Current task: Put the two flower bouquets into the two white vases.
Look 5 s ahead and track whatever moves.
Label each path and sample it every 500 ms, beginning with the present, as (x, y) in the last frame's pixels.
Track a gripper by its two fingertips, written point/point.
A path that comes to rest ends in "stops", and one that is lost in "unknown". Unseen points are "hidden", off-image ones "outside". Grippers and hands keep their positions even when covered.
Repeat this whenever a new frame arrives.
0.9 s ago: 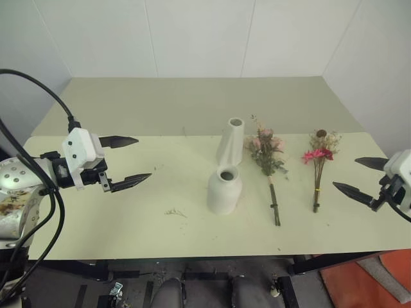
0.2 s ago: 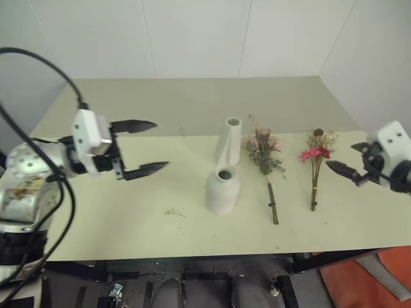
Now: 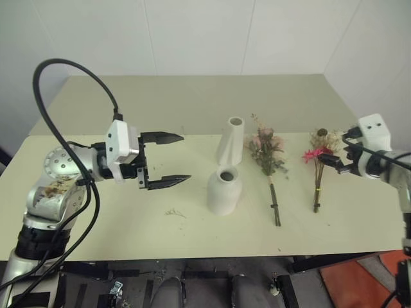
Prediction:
red daisy bouquet: (320, 164) (321, 159) (327, 134) (318, 75) (294, 27) (271, 34) (260, 46) (251, 61) (239, 79) (238, 87) (238, 89)
left gripper: (184, 138)/(191, 176) (190, 144)/(196, 181) (190, 146)/(196, 183) (186, 148)/(192, 184) (181, 150)/(189, 185) (173, 147)/(183, 181) (169, 144)/(180, 179) (166, 146)/(177, 179) stops
right gripper: (317, 157)/(344, 142) (309, 165)/(329, 151) (316, 147)/(325, 140) (306, 90)/(311, 87) (281, 41)/(286, 39) (259, 50)/(264, 48) (250, 65)/(254, 64) (241, 81)/(246, 80) (226, 99)/(243, 92) (247, 120)/(270, 110) (263, 162)/(285, 145)

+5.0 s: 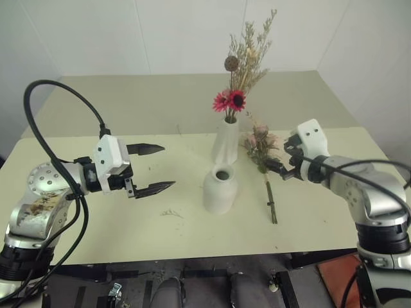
pink rose bouquet: (267, 163) (267, 163) (259, 163) (263, 119) (266, 74) (254, 66) (245, 77) (238, 86) (240, 99) (231, 115) (228, 118)
left gripper: (165, 149)/(176, 182) (164, 151)/(175, 184) (164, 151)/(175, 184) (161, 150)/(170, 183) (157, 150)/(166, 182) (154, 152)/(163, 185) (151, 151)/(161, 184) (149, 150)/(159, 184) (150, 148)/(160, 182) (150, 146)/(160, 181) (145, 150)/(155, 184)
right gripper: (263, 162)/(285, 145) (258, 180)/(276, 163) (261, 176)/(267, 172) (255, 141)/(261, 138) (249, 106)/(255, 104) (233, 106)/(239, 103) (226, 124)/(232, 122) (222, 139)/(227, 137) (218, 158)/(232, 145) (225, 173)/(241, 157) (307, 182)/(322, 161)

